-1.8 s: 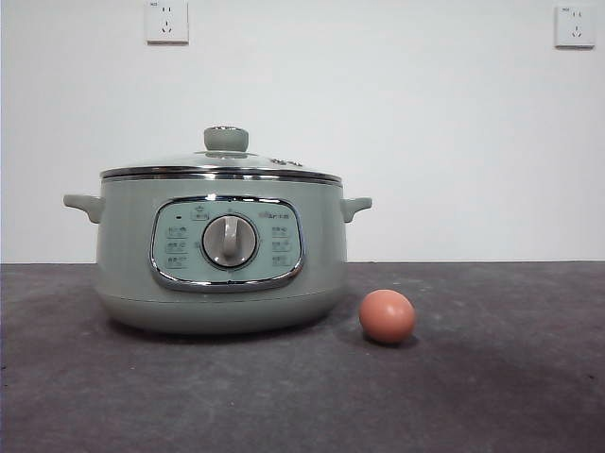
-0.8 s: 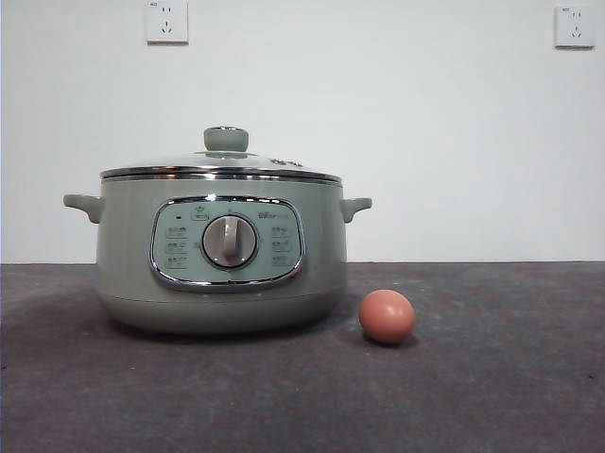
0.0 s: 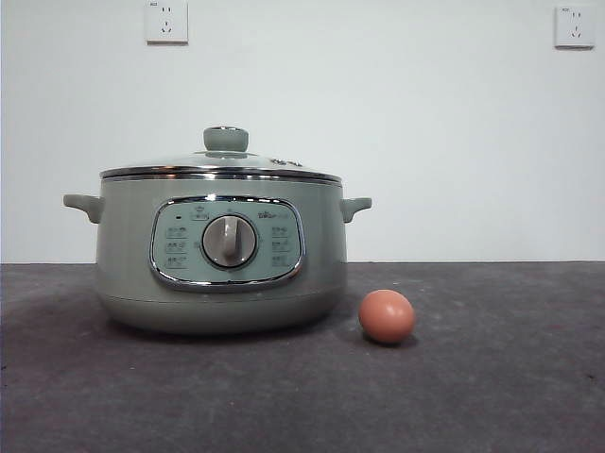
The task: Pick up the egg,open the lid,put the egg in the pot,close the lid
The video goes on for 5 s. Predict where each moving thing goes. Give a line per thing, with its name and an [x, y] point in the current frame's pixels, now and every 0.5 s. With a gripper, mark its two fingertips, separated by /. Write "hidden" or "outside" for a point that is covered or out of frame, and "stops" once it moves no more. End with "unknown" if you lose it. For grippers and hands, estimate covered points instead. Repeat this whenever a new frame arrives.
glass pot lid: [221, 162] [221, 162] [221, 162] [221, 162] [221, 162] [221, 162] [221, 159] [222, 130] hidden hidden hidden
left gripper: outside outside outside [193, 110]/[251, 88] [201, 143]/[259, 127] [207, 145]/[252, 137] [209, 138]/[247, 135] [210, 103]/[248, 99] outside outside outside
right gripper: outside outside outside outside outside outside outside outside [409, 126]/[487, 175] [364, 225]/[449, 253] [352, 302]/[425, 314]

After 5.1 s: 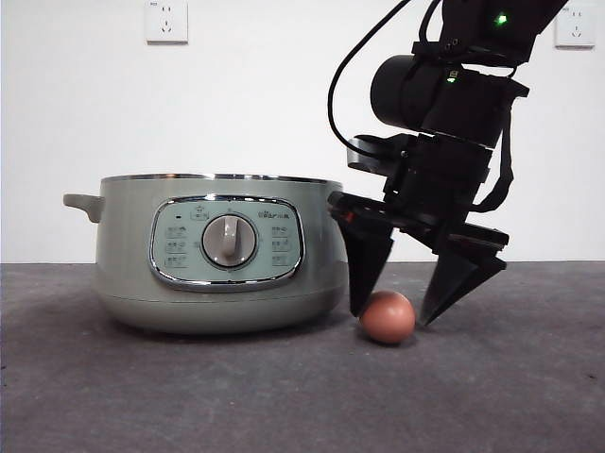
glass pot lid: hidden hidden hidden hidden hidden hidden hidden [130, 8] [189, 73] [220, 144] [223, 158]
brown egg: [387, 316] [397, 318] [400, 131] [281, 89] hidden hidden hidden hidden hidden hidden hidden
left gripper: outside outside outside outside outside outside outside outside [195, 62]/[236, 58] [209, 116]/[248, 113] [212, 136]/[250, 133]
right gripper: [355, 315]/[423, 324] [368, 319]/[420, 318] [371, 127]/[429, 132] [259, 82]/[300, 97] [232, 206]/[269, 212] [225, 236]/[268, 239] [253, 38]/[304, 54] outside outside outside outside

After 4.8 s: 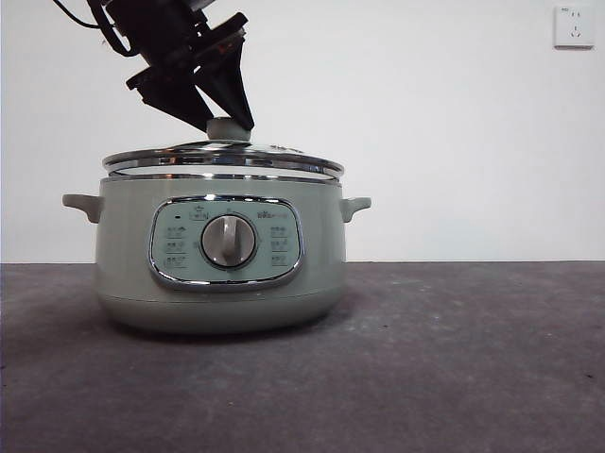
left gripper: [213, 132]/[251, 129] [210, 142]/[248, 140] [202, 149]/[246, 137] outside outside outside outside outside outside outside outside

